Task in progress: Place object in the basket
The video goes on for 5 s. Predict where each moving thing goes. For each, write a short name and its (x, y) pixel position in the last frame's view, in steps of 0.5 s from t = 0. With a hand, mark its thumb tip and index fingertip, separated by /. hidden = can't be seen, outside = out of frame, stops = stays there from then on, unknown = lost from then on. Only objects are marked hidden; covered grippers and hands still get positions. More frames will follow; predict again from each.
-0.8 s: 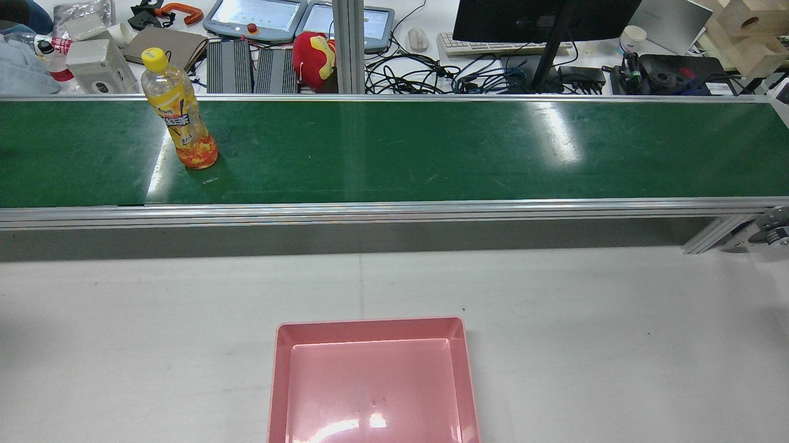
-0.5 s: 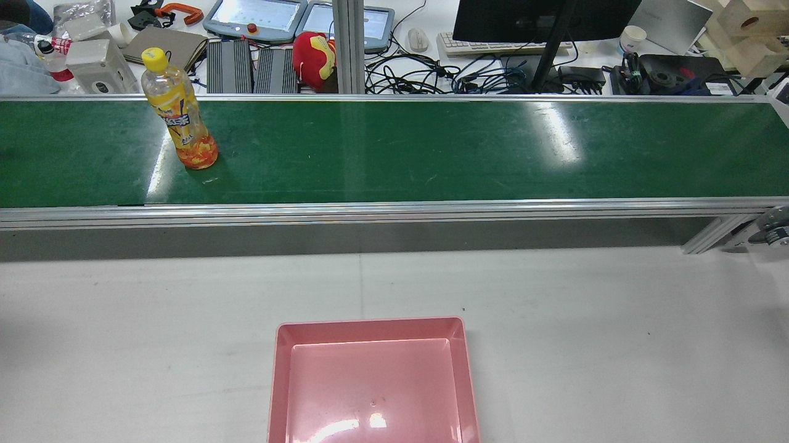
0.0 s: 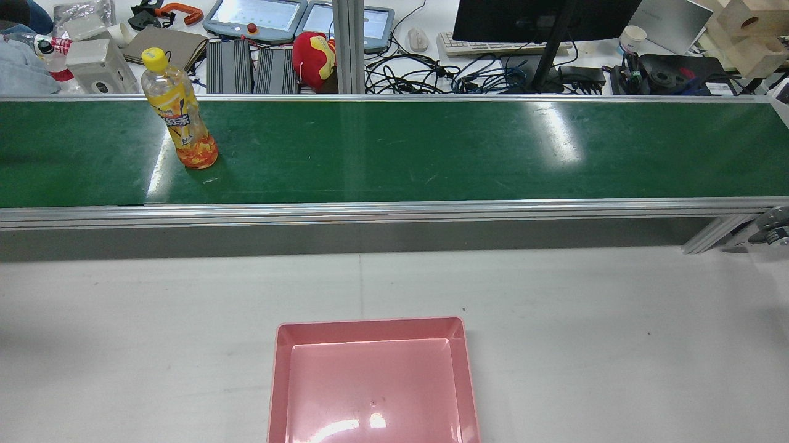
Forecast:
five-fingered robot hand: outside (57, 127)/(62, 34) (101, 129)/(107, 41) (147, 131)/(154, 47) (169, 130)/(181, 52) (185, 123)/(197, 50) (195, 118)/(206, 53) (203, 114)/(211, 57) (200, 119)/(192, 78) (200, 106)/(191, 70) (199, 97)/(191, 61)

